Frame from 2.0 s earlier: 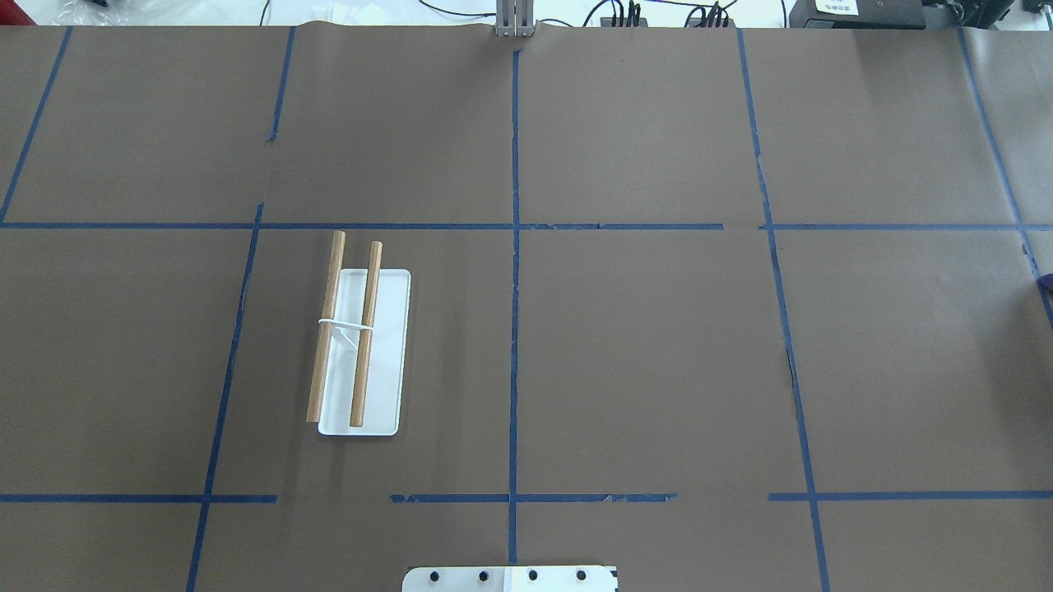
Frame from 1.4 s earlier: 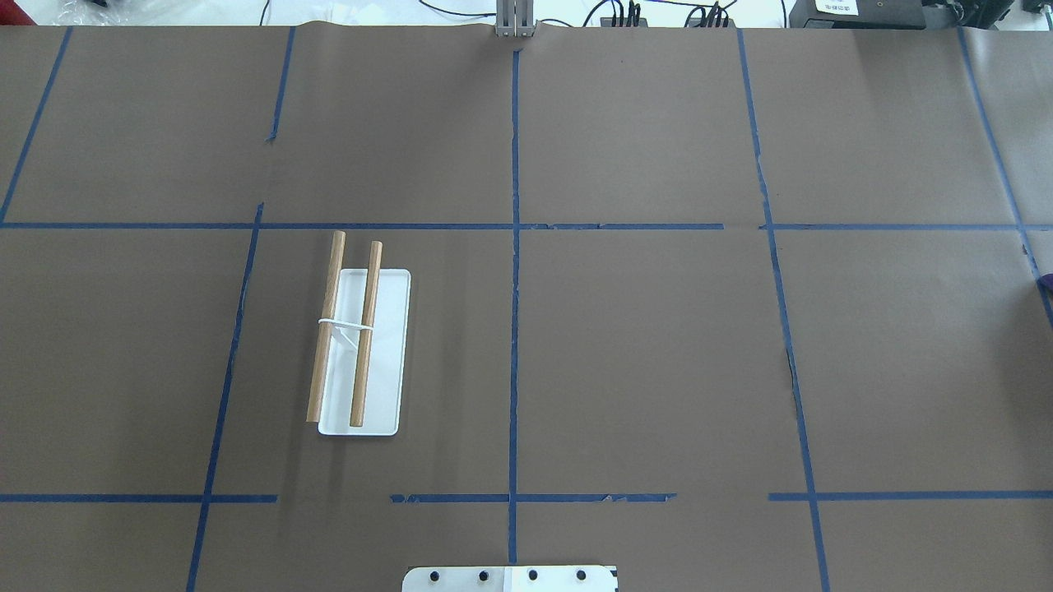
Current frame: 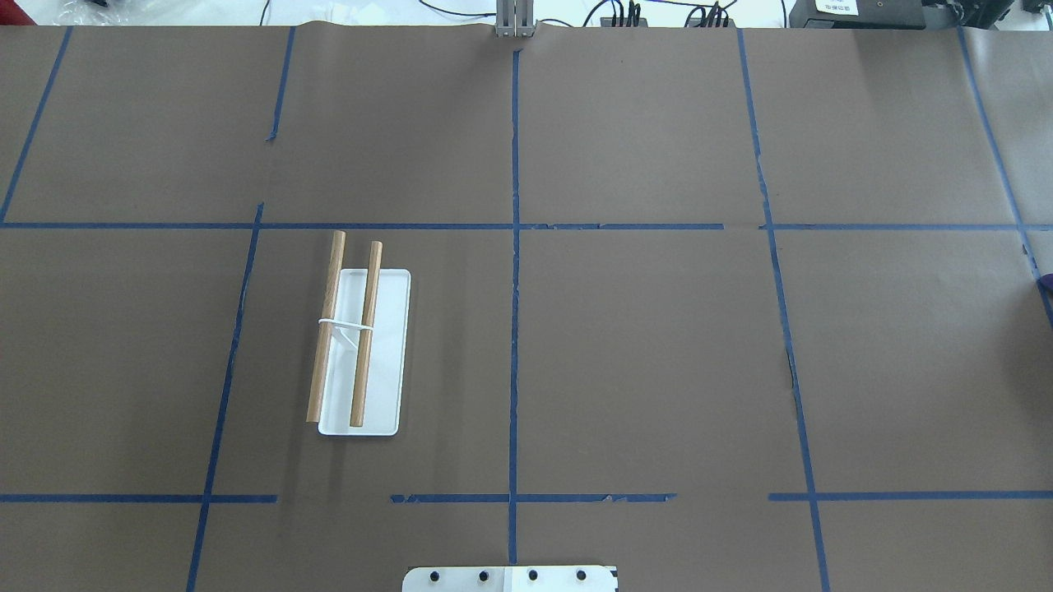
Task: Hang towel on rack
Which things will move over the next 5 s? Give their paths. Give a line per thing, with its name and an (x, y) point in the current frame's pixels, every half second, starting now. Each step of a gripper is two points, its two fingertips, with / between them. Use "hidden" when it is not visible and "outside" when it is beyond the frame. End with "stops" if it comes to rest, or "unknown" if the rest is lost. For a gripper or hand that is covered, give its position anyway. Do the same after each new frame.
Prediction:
purple towel: (1046, 283) (1019, 245) (992, 207) (917, 193) (788, 205) (659, 216) (613, 229) (572, 241) (546, 250) (542, 253) (538, 257)
robot's left gripper: outside outside outside outside (161, 113)/(219, 92) (322, 161)/(378, 112) (406, 212)/(457, 159) (451, 257)/(501, 204) (475, 265)/(525, 211) (481, 270)/(529, 220) (498, 262)/(516, 243)
robot's right gripper: outside outside outside (961, 155)/(962, 154) (816, 161)/(816, 160) (697, 187)/(698, 186) (596, 220)/(597, 219) (574, 221)/(575, 220) (571, 225)/(572, 224) (563, 230)/(564, 229) (560, 229)/(561, 228)

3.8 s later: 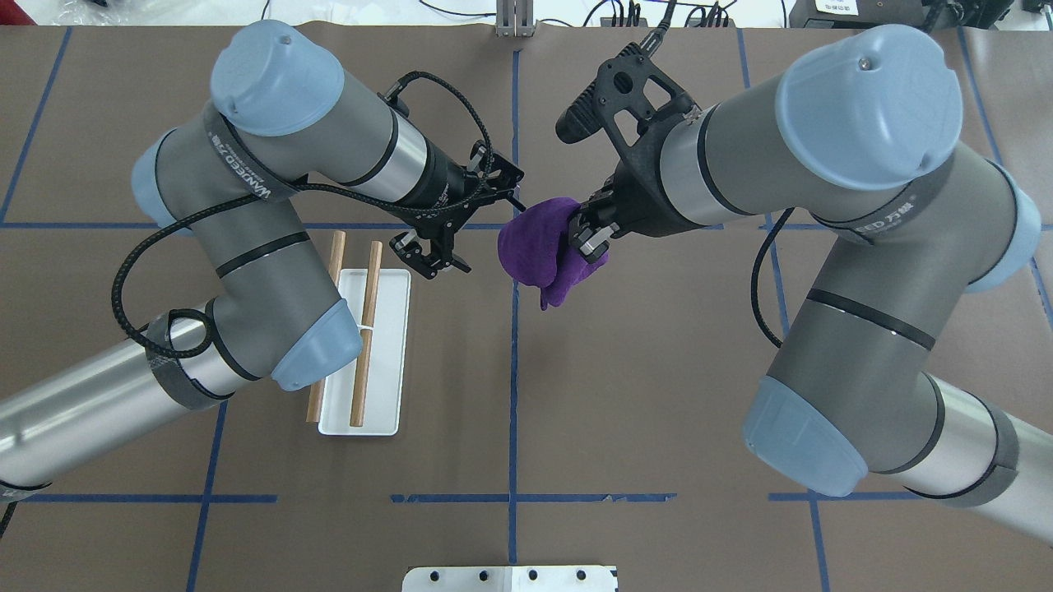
purple towel: (548, 248) (544, 252) (540, 255) (536, 258) (536, 258) (528, 265) (490, 292) (465, 289) (419, 291) (390, 289) (360, 282)
robot's left gripper: (469, 265)/(520, 211) (478, 267)/(527, 214) (494, 266)/(523, 236) (493, 261)/(508, 246) (493, 260)/(504, 248) (495, 248)/(496, 247) (483, 236)/(484, 235) (424, 240)/(425, 238) (347, 246)/(348, 245) (285, 253)/(286, 252) (269, 251)/(270, 250)
robot's right gripper: (573, 222)/(574, 221) (567, 231)/(568, 229) (560, 229)/(561, 228) (560, 228)/(562, 227) (561, 229)/(562, 227) (562, 231)/(564, 228) (577, 250)/(615, 210) (660, 225)/(717, 187) (762, 194)/(810, 154) (867, 174)/(905, 130) (899, 170)/(934, 125)

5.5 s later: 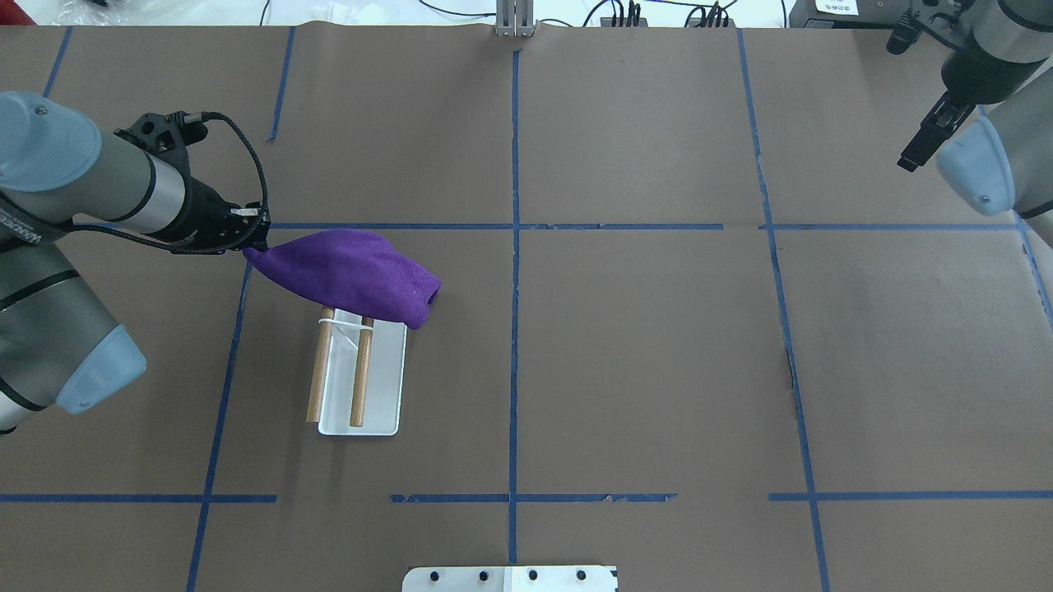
robot's left gripper: (260, 248)/(264, 247) (194, 244)/(241, 241) (35, 198)/(99, 220) outside outside outside outside outside stops
robot's right gripper: (904, 168)/(939, 123) (948, 166)/(988, 126) outside outside outside outside outside stops

